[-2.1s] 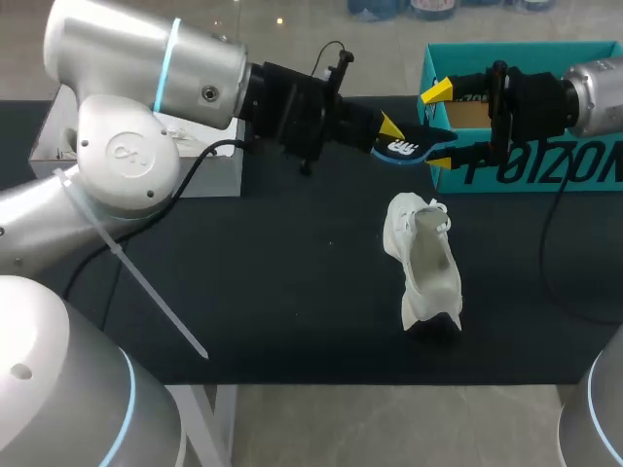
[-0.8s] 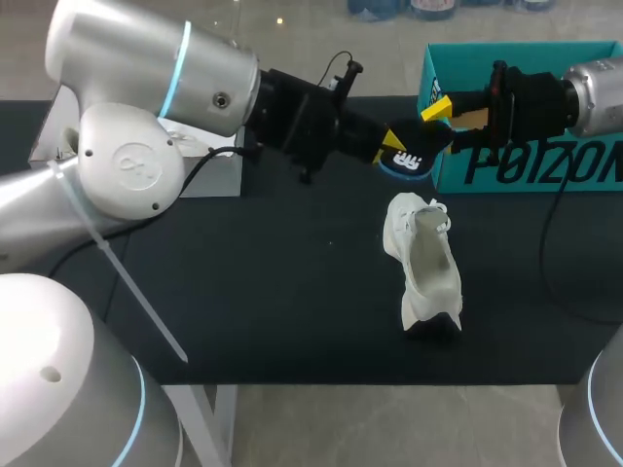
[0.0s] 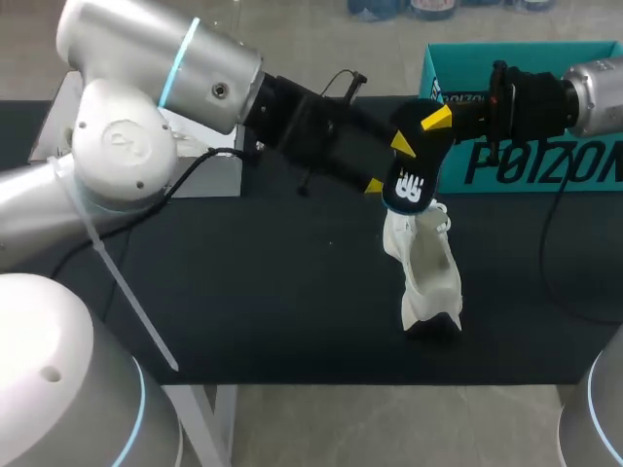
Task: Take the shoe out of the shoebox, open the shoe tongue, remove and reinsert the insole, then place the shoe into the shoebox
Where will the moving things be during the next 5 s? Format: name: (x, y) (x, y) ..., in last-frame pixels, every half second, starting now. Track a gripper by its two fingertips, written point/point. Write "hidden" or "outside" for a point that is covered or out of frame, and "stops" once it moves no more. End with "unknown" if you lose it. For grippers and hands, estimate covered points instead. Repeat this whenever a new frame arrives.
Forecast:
black insole with blue edge: (418, 153) (417, 158) (417, 159) (417, 160) (417, 160) (417, 161) (420, 169) (427, 187) (426, 197) stops
robot's left gripper: (410, 159)/(396, 185) (360, 129)/(317, 179) (373, 75)/(319, 117) (384, 79)/(321, 105) (387, 79)/(322, 97) (407, 55)/(341, 69) (415, 54)/(350, 65) (414, 55)/(348, 66) (414, 55)/(348, 66) (416, 53)/(350, 65) (346, 53)/(280, 73)
robot's right gripper: (423, 128)/(423, 131) (423, 128)/(423, 131) (423, 128)/(423, 131) (423, 128)/(423, 131) (423, 128)/(423, 131) (423, 128)/(423, 131) (423, 129)/(423, 132) (430, 159)/(430, 162) stops

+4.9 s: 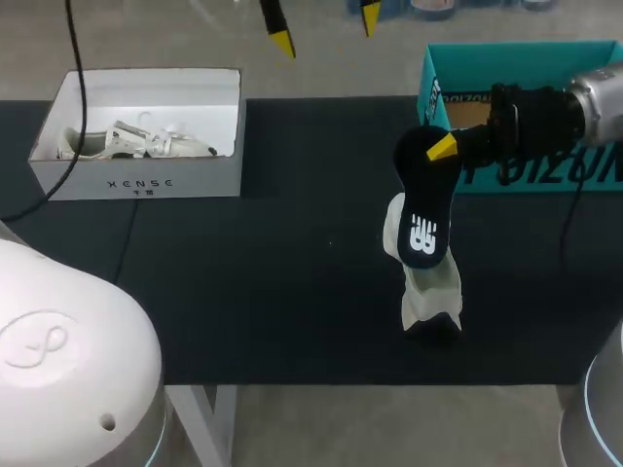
robot's left gripper: (361, 39)/(294, 58) (294, 92)/(239, 123) (282, 94)/(252, 148) (277, 88)/(269, 152) (294, 112)/(289, 171) (343, 133)/(341, 182) (384, 154)/(382, 207) (404, 161)/(402, 212) (414, 165)/(412, 193) (417, 175)/(416, 183) (413, 176)/(413, 179)

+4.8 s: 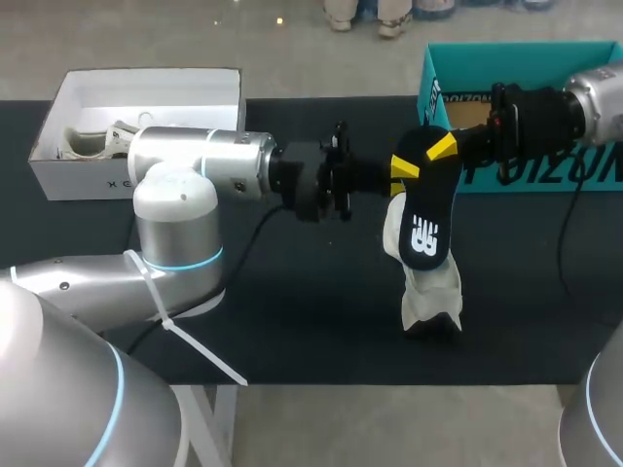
black insole with blue edge: (427, 195) (415, 199) (400, 200) (390, 201) (384, 202) (380, 204) stops
robot's left gripper: (418, 176)/(417, 179) (406, 179)/(406, 182) (391, 179)/(391, 182) (381, 181)/(381, 183) (377, 182)/(377, 184) (372, 187)/(372, 190) stops
robot's right gripper: (429, 158)/(430, 161) (438, 142)/(444, 177) (513, 156)/(526, 188) (521, 158)/(553, 179) (535, 191)/(569, 190) (579, 225)/(596, 203) (583, 211)/(602, 187) (584, 212)/(604, 188) (584, 213)/(604, 188) (585, 214)/(605, 189) (597, 218)/(621, 192)

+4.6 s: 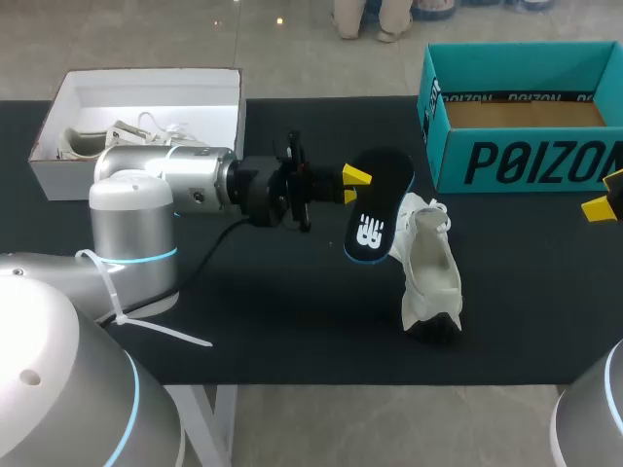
black insole with blue edge: (378, 203) (377, 206) (376, 210) (373, 220) (359, 260) (402, 270) (437, 283) (434, 281) (438, 280) (435, 275) (432, 275)
robot's left gripper: (370, 184)/(370, 187) (370, 184)/(370, 187) (370, 184)/(370, 187) (367, 205)/(367, 207) (349, 247)/(349, 249) (393, 257)/(393, 259) (429, 272)/(429, 275) (425, 270)/(424, 273) (430, 270)/(429, 273) (423, 263)/(422, 265) (420, 262)/(418, 264)
robot's right gripper: (585, 214)/(605, 189) (601, 218)/outside outside outside outside stops

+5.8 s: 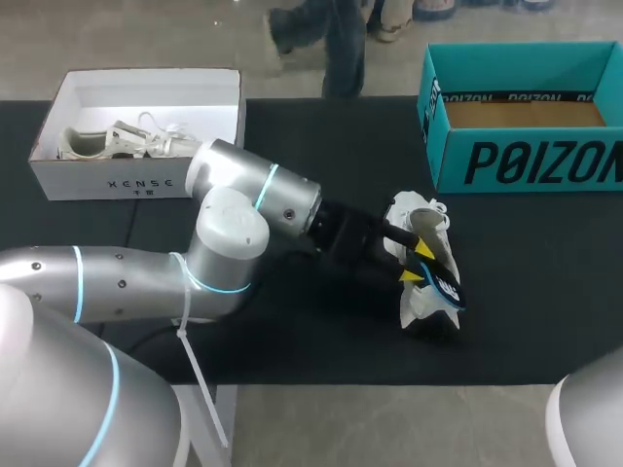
black insole with blue edge: (434, 277) (433, 274) (432, 271) (430, 268) (433, 266) (433, 262) (427, 251) stops
robot's left gripper: (433, 260)/(424, 276) (427, 269)/(426, 271) (421, 260)/(419, 262) (433, 247)/(422, 263) (427, 263)/(419, 275) (426, 266)/(425, 267) (419, 259)/(418, 260) (429, 253)/(418, 270) (425, 270)/(424, 272) (417, 258)/(416, 260) (428, 253)/(417, 269)

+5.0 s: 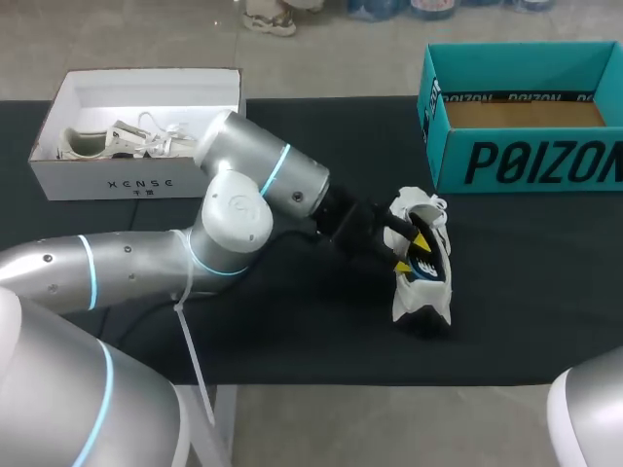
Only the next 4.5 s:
robot's left gripper: (428, 253)/(417, 269) (422, 259)/(411, 277) (419, 270)/(418, 271) (414, 269)/(414, 269) (419, 251)/(401, 273) (417, 240)/(374, 269) (423, 241)/(374, 262) (439, 249)/(390, 261) (426, 264)/(417, 265) (421, 290)/(421, 290)

